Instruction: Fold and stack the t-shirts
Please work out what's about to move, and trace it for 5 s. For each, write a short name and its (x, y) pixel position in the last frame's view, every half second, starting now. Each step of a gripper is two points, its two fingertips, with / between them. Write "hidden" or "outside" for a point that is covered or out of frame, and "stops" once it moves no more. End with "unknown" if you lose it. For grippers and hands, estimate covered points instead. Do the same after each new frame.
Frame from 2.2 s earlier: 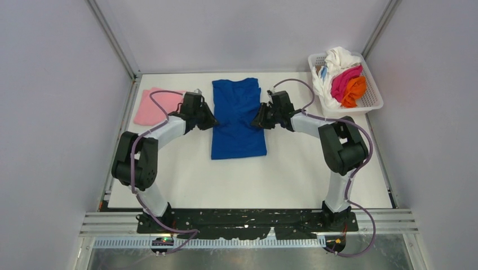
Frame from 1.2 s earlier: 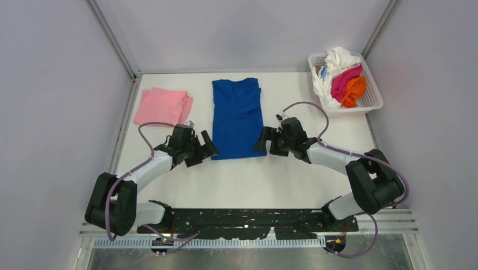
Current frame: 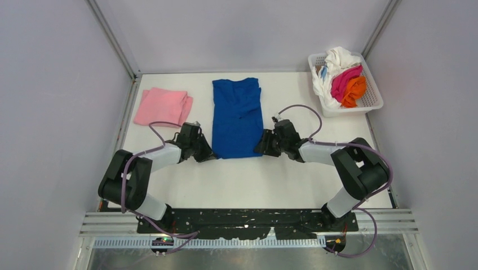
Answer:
blue printed t-shirt: (238, 119) (239, 130) (243, 148) (244, 140) (244, 134) (245, 132) (245, 132) (245, 132) (246, 140) (251, 169) (252, 176)
robot's left gripper: (217, 157)/(217, 157) (216, 171)/(216, 171) (212, 185)/(212, 185) (212, 152)/(212, 152) (216, 120)/(216, 120) (220, 107)/(220, 107) (210, 103)/(227, 96) (226, 101)/(241, 94) (231, 121)/(245, 112) (226, 162)/(244, 156) (214, 153)/(233, 149)
robot's right gripper: (255, 151)/(262, 152) (259, 168)/(259, 168) (264, 187)/(264, 187) (268, 153)/(269, 153) (271, 126)/(271, 126) (269, 115)/(269, 115) (266, 103)/(280, 110) (252, 105)/(263, 109) (251, 116)/(262, 122) (254, 157)/(266, 160) (263, 147)/(277, 148)

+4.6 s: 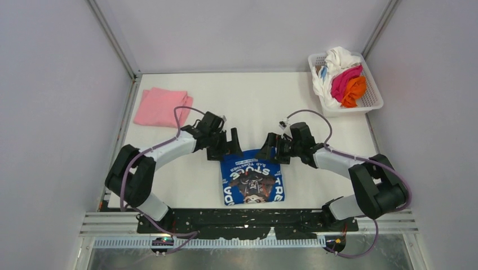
blue printed t-shirt: (252, 177) (252, 176) (253, 176) (253, 175) (249, 167) (210, 133) (184, 109) (179, 100) (173, 97) (168, 102) (164, 104)
robot's left gripper: (225, 160)/(243, 155) (208, 158)/(227, 154) (210, 174)/(227, 170) (227, 183)/(235, 180) (229, 161)/(229, 161) (194, 124)/(194, 124) (168, 98)/(168, 98) (164, 85)/(164, 85) (158, 88)/(159, 88) (148, 89)/(148, 89) (130, 94)/(151, 92)
robot's right gripper: (257, 157)/(269, 160) (269, 144)/(284, 145) (280, 147)/(298, 149) (282, 149)/(300, 151) (286, 149)/(304, 152) (293, 148)/(313, 152) (297, 150)/(317, 154) (297, 150)/(317, 154) (298, 150)/(318, 154) (302, 150)/(323, 155) (305, 151)/(326, 157)

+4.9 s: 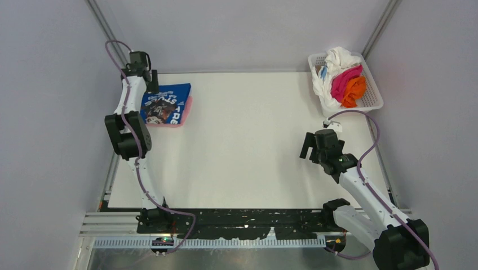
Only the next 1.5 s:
robot's left gripper: (131, 93)/(152, 92) (143, 95)/(162, 88) (186, 135)/(204, 130) (189, 150)/(208, 147)

